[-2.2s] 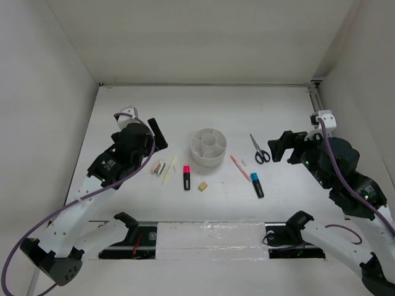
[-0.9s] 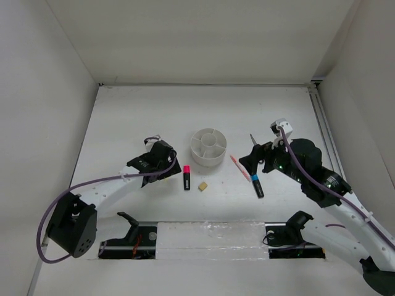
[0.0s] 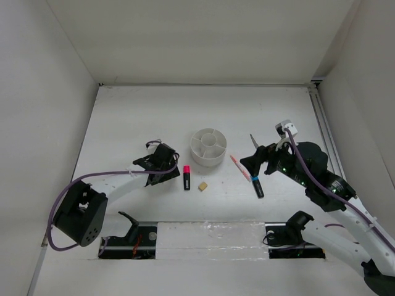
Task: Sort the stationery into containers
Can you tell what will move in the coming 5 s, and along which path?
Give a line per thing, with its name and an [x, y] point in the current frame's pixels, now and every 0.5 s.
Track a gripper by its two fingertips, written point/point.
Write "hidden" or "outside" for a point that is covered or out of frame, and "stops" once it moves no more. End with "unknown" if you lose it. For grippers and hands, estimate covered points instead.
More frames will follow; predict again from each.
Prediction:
yellow highlighter pen: hidden hidden hidden [169, 170] hidden hidden [176, 170] [175, 171] [177, 173] hidden hidden
robot's left gripper: [162, 178]/[175, 174] [165, 176]/[175, 173] [167, 175]/[174, 172] [169, 174]/[175, 171] [174, 176]/[180, 174] [174, 177]/[177, 176] [174, 177]/[175, 176] [171, 182]/[173, 181] [176, 180]/[178, 180] [178, 174]/[179, 174] [177, 164]/[179, 164]
robot's right gripper: [241, 159]/[258, 150] [245, 159]/[263, 150] [248, 158]/[265, 149] [249, 158]/[266, 149] [250, 158]/[268, 148] [254, 158]/[272, 149] [255, 157]/[274, 148] [241, 160]/[259, 153] [236, 156]/[254, 153] [240, 156]/[250, 154] [239, 158]/[249, 156]

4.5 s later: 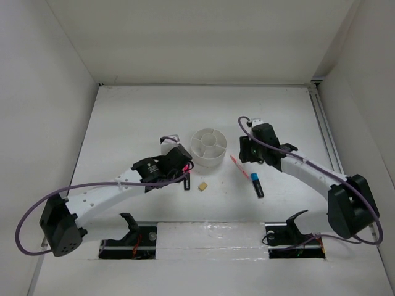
yellow highlighter pen: hidden hidden [177, 152] [177, 152] [179, 153] [197, 158] [209, 161] [211, 160] stops
clear pen cap: hidden [243, 162] hidden hidden hidden hidden [227, 122] [218, 126] stops
robot's left gripper: [178, 174]/[179, 174] [177, 164]/[179, 164] [176, 161]/[178, 161] [176, 161]/[178, 161] [179, 161]/[181, 161] [195, 167]/[196, 167] [207, 171]/[208, 171] [208, 170]/[209, 171] [205, 166]/[206, 167] stops
robot's right gripper: [240, 156]/[250, 154] [239, 158]/[249, 156] [242, 161]/[249, 160] [243, 161]/[246, 161] [248, 157]/[248, 157] [242, 119]/[242, 119] [229, 120]/[229, 120] [217, 125]/[217, 125] stops

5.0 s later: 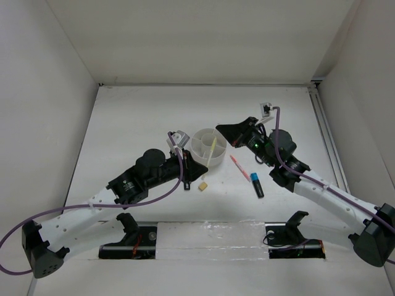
clear pen cap: [217, 126] [216, 126] [216, 128] [216, 128] [217, 128] [217, 128] [217, 129] [216, 130] [215, 131] stops
robot's right gripper: [218, 126]/[218, 126] [217, 125]/[217, 125] [216, 127]/[216, 127] [217, 128]/[217, 128] [218, 127]/[218, 127] [218, 127]/[218, 127] [217, 128]/[217, 128] [217, 130]/[217, 130] [216, 130]/[216, 130] [214, 132]/[214, 132] [212, 133]/[212, 133]

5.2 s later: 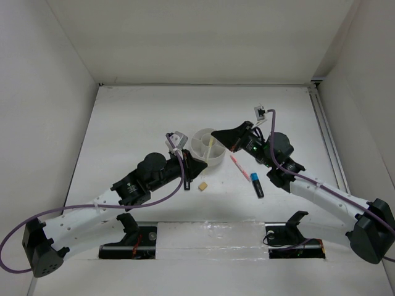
yellow highlighter pen: [208, 156] [208, 155] [208, 155] [207, 155] [206, 156] [206, 156] [205, 156] [205, 155] [206, 140] [205, 135] [205, 132]
clear pen cap: [212, 133] [211, 132] [209, 132] [209, 132] [209, 134] [208, 134] [208, 136] [207, 137] [206, 123] [204, 117] [204, 115]
robot's left gripper: [205, 162]/[206, 162] [206, 160]/[207, 161] [206, 160]/[207, 161] [205, 161]/[206, 161] [204, 161]/[205, 162] [204, 161]/[205, 162] [204, 162]/[205, 163] [204, 162]/[205, 162] [204, 150]/[205, 151] [205, 144]/[206, 145] [207, 140]/[209, 141]
robot's right gripper: [212, 133]/[212, 133] [211, 132]/[211, 132] [210, 132]/[210, 132] [210, 133]/[210, 133] [209, 134]/[209, 134] [209, 135]/[209, 135] [208, 136]/[208, 136] [206, 137]/[207, 136] [202, 149]/[206, 145] [218, 142]/[223, 136] [235, 140]/[242, 134]

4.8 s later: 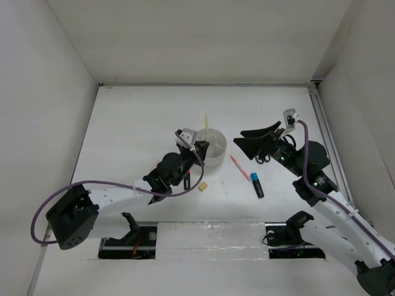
yellow highlighter pen: [207, 134] [201, 128] [197, 127] [196, 129] [197, 132] [197, 136] [197, 136] [198, 138] [198, 139] [197, 143] [196, 145]
clear pen cap: [206, 117] [200, 111] [195, 111] [194, 113] [194, 117] [194, 121] [194, 122] [194, 123] [194, 124] [193, 133] [193, 135]
robot's left gripper: [206, 141]/[208, 142] [203, 130]/[205, 130] [196, 127]/[198, 127] [196, 135]/[197, 135] [199, 140]/[200, 140] [197, 143]/[199, 143] [198, 145]/[199, 145] [198, 146]/[200, 146] [199, 147]/[200, 147] [197, 146]/[201, 146] [191, 139]/[201, 139]
robot's right gripper: [234, 138]/[241, 131] [234, 143]/[241, 137] [233, 146]/[240, 140] [232, 148]/[240, 142] stops

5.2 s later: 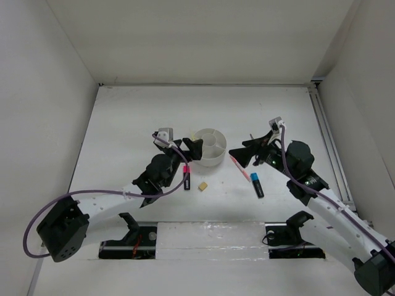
orange highlighter pen: [240, 168] [240, 168] [240, 168] [240, 168] [240, 168] [240, 167] [244, 149] [250, 144] [248, 147] stops
robot's left gripper: [181, 139]/[201, 139] [163, 147]/[184, 139] [161, 153]/[182, 144] [163, 152]/[184, 144] [165, 152]/[186, 146] [165, 152]/[186, 146] [166, 158]/[187, 150] [170, 167]/[187, 159] [172, 167]/[183, 161] [171, 170]/[180, 165] [172, 169]/[177, 166]
robot's right gripper: [230, 150]/[242, 142] [235, 154]/[249, 149] [236, 168]/[251, 165] [235, 171]/[246, 168] [237, 172]/[245, 170] [240, 170]/[241, 169] [244, 154]/[245, 153] [250, 147]/[251, 147] [248, 150]/[249, 150] stops

